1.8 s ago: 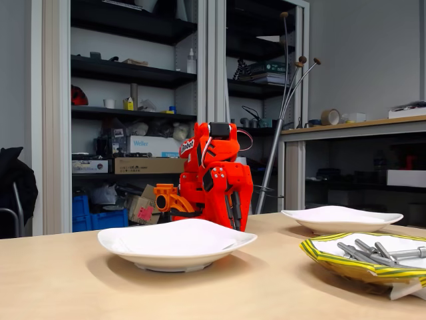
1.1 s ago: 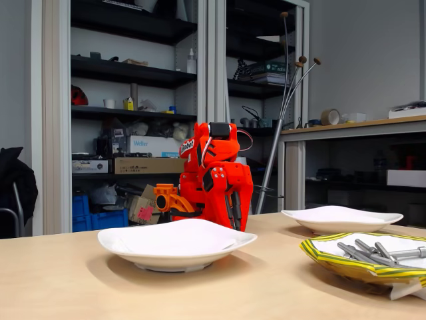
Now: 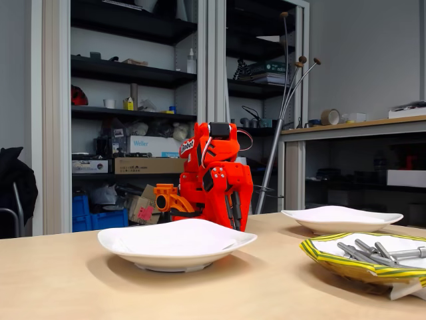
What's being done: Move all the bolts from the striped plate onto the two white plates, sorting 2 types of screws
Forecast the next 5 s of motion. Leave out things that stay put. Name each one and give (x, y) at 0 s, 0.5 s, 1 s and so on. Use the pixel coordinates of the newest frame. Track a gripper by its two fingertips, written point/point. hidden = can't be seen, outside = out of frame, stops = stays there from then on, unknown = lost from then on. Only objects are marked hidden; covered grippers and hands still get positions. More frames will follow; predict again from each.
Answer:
long silver bolt: (359, 255) (359, 255) (359, 255) (359, 255) (359, 255) (359, 255) (359, 255) (367, 261) (349, 239) (331, 218) (313, 196)
gripper: (239, 238)/(239, 238) (231, 238)/(231, 238) (245, 211)/(245, 211) (265, 177)/(265, 177) (309, 195)/(308, 195) (370, 217)/(355, 219) (357, 249)/(345, 251) (361, 257)/(356, 258) (365, 266)/(358, 267) (359, 254)/(359, 254) (300, 193)/(300, 193)

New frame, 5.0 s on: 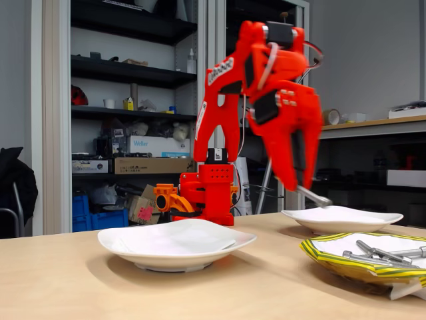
long silver bolt: (313, 196) (218, 232) (175, 247) stops
gripper: (300, 193)/(300, 193) (199, 217)/(199, 217) (212, 227)/(197, 226) (341, 226)/(332, 225) (399, 218)/(392, 217) (405, 247)/(398, 248) (403, 261)/(399, 262) (401, 264)/(399, 264) (402, 269)/(398, 270) (392, 277)/(390, 277) (401, 284)/(396, 286)

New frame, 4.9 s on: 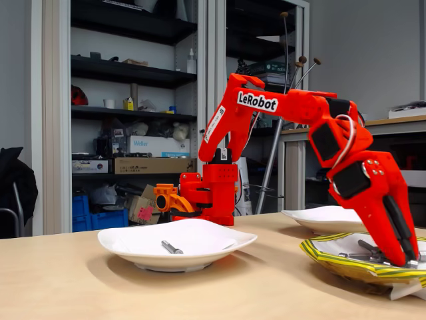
short silver bolt: (400, 260) (388, 245) (375, 231) (361, 222) (345, 219) (336, 217) (334, 219) stops
short silver bolt: (368, 248) (366, 249) (364, 250) (363, 250) (363, 250) (363, 250) (363, 250) (363, 250) (365, 250) (368, 251) (377, 234)
long silver bolt: (391, 256) (380, 256) (370, 256) (366, 256) (366, 256) (366, 256) (366, 256) (366, 256) (369, 257) (374, 258) (374, 258)
gripper: (400, 280)/(396, 281) (399, 287)/(398, 288) (387, 243)/(386, 243) (381, 217)/(380, 217) (360, 199)/(359, 200) (363, 203)/(352, 208) (389, 201)/(384, 202) (382, 227)/(366, 231) (369, 250)/(353, 253) (381, 261)/(373, 263) (382, 244)/(381, 244)

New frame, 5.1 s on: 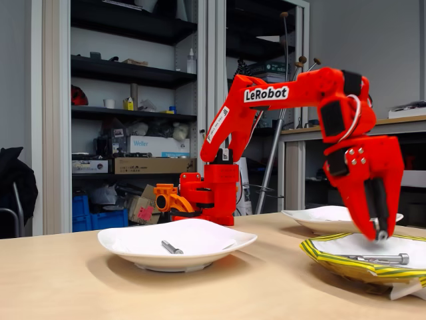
short silver bolt: (379, 229) (365, 208) (350, 205) (341, 220) stops
long silver bolt: (374, 258) (374, 258) (374, 258) (374, 258) (374, 258) (374, 258) (367, 252) (361, 246) (354, 239) (365, 245) (376, 251)
gripper: (386, 239)/(385, 240) (383, 199)/(381, 200) (356, 202)/(347, 206) (393, 194)/(382, 198) (403, 226)/(404, 225) (386, 245)/(391, 243) (391, 264)/(392, 264) (397, 264)/(397, 264) (378, 240)/(378, 240) (360, 216)/(360, 216) (282, 191)/(282, 191)

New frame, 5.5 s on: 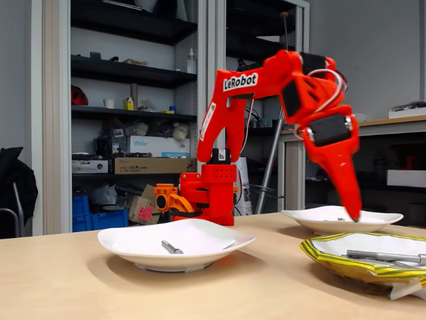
long silver bolt: (387, 257) (387, 257) (388, 258) (388, 259) (378, 238) (309, 230) (224, 225) (171, 233) (167, 248) stops
gripper: (356, 224)/(356, 223) (384, 252)/(385, 251) (385, 259)/(386, 259) (389, 271)/(389, 271) (387, 244)/(387, 244) (299, 209)/(299, 209) (196, 220)/(196, 220) (194, 232)/(190, 231) (275, 215)/(275, 210) (368, 234)/(364, 232) (391, 260)/(385, 259)

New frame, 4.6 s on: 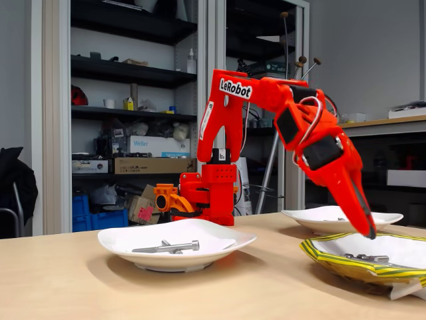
short silver bolt: (375, 259) (375, 259) (374, 259) (374, 259) (373, 258) (368, 258) (365, 256) (364, 255) (366, 241) (370, 224) (377, 212)
short silver bolt: (372, 261) (372, 261) (372, 261) (372, 261) (371, 261) (368, 261) (366, 261) (364, 261) (367, 249) (370, 233) (378, 223)
gripper: (374, 240)/(369, 238) (397, 262)/(392, 261) (418, 269)/(414, 269) (425, 270)/(424, 270) (411, 275)/(403, 275) (394, 249)/(382, 249) (376, 259)/(373, 260) (358, 258)/(356, 258) (356, 254)/(356, 255) (363, 236)/(363, 236) (375, 224)/(375, 224)

